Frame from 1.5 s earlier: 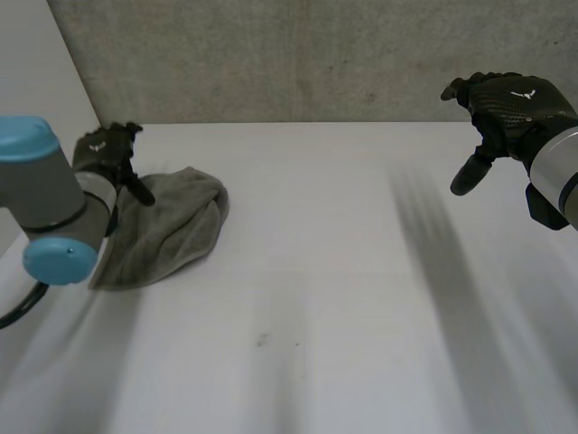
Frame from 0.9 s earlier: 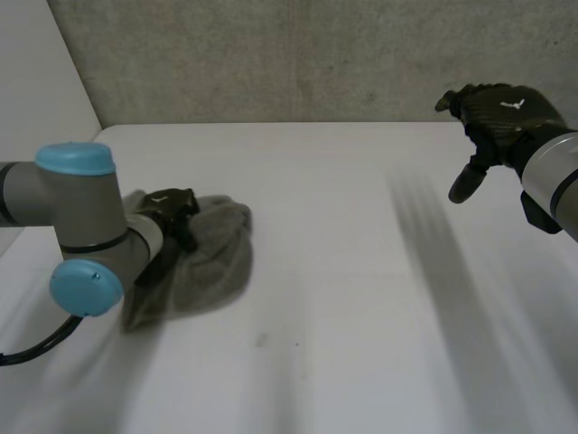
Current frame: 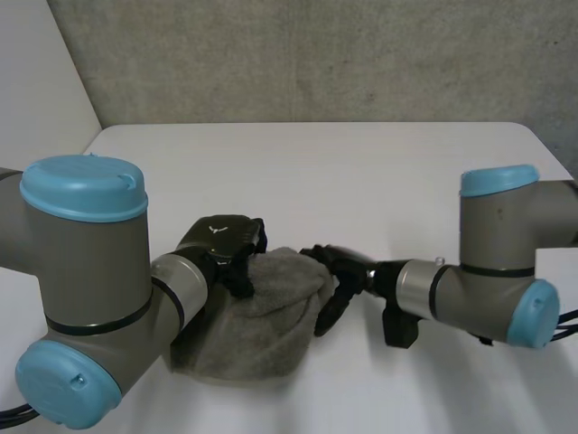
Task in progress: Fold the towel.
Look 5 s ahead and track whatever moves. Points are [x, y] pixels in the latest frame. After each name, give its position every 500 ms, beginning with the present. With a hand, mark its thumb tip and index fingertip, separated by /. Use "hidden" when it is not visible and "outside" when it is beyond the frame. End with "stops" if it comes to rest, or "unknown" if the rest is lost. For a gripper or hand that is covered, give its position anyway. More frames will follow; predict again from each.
gray towel: [251, 314] [267, 312] [283, 310] [299, 307] [282, 301] [266, 294] [247, 291] [222, 282] [166, 280] [177, 258] [188, 235]
left robot hand: [247, 293]/[261, 250] [235, 302]/[253, 241] [223, 310]/[245, 232] [210, 319]/[237, 223] [202, 293]/[224, 225] [194, 267]/[211, 227] [179, 252]/[191, 234] [120, 238]/[129, 218] [67, 193]/[74, 174] [76, 169]/[83, 149] [84, 144]/[91, 124]
right robot hand: [319, 332]/[303, 253] [346, 318]/[321, 240] [374, 304]/[339, 226] [401, 289]/[358, 212] [413, 288]/[372, 214] [425, 287]/[385, 216] [418, 278]/[377, 211] [342, 270]/[297, 212] [292, 337]/[247, 274] [312, 288]/[279, 243] [331, 239]/[310, 211]

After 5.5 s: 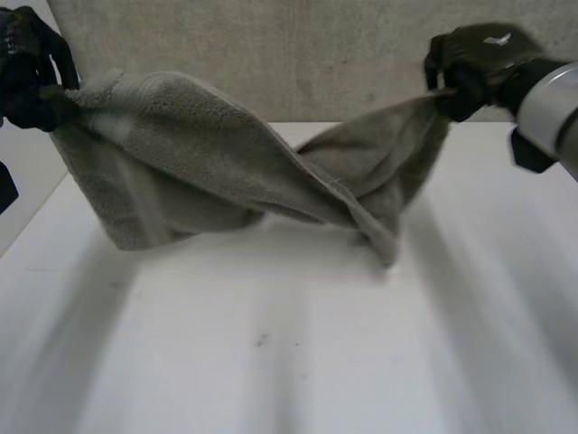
gray towel: [255, 169] [309, 188] [296, 139] [302, 215] [294, 249] [290, 263] [322, 238] [355, 223] [322, 242] [294, 210] [292, 59]
left robot hand: [67, 109]/[72, 89] [116, 125]/[121, 108] [141, 58]/[144, 43] [188, 241]/[197, 226] [190, 316]/[205, 291] [193, 256]/[217, 184] [239, 238]/[262, 171] [273, 232]/[284, 194] [223, 221]/[234, 195] [191, 140]/[201, 121] [144, 18]/[149, 2]
right robot hand: [446, 108]/[433, 88] [467, 109]/[448, 92] [452, 56]/[441, 42] [441, 232]/[425, 213] [468, 250]/[448, 229] [472, 242]/[455, 222] [499, 117]/[473, 93] [525, 42]/[500, 12] [495, 121]/[471, 98] [453, 107]/[435, 85] [451, 13]/[439, 0]

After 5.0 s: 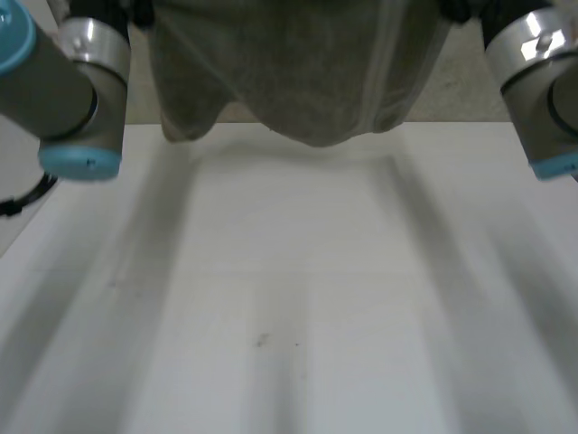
gray towel: [292, 59] [285, 231] [294, 234] [294, 234] [294, 234] [294, 234] [294, 234] [293, 243] [291, 253] [302, 250] [314, 234]
left robot hand: [144, 18]/[149, 2] [182, 300]/[194, 274] [182, 306]/[197, 256] [159, 306]/[174, 258] [165, 301]/[181, 274] [168, 299]/[181, 279] [173, 295]/[184, 277] [156, 294]/[168, 269] [132, 293]/[147, 259] [147, 240]/[160, 207] [178, 211]/[191, 184]
right robot hand: [451, 13]/[439, 0] [445, 275]/[428, 259] [483, 254]/[469, 235] [482, 257]/[469, 238] [480, 260]/[466, 242] [480, 261]/[466, 243] [477, 263]/[465, 245] [486, 254]/[471, 237] [496, 243]/[480, 226] [487, 222]/[471, 201] [463, 200]/[451, 179]

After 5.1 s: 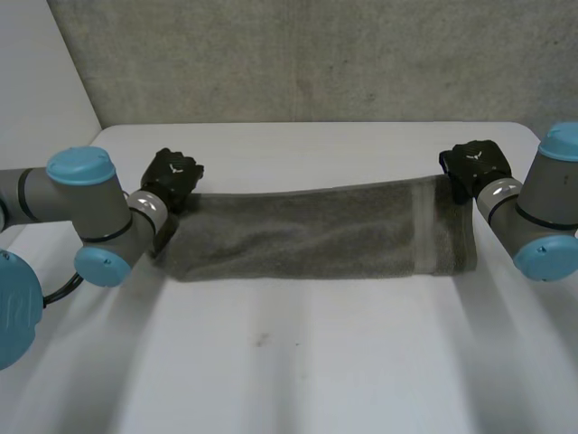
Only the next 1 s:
gray towel: [316, 231] [294, 69] [310, 186]
left robot hand: [182, 211]/[195, 184] outside [164, 325]/[182, 299]
right robot hand: [459, 196]/[448, 175] outside [513, 260]/[498, 244]

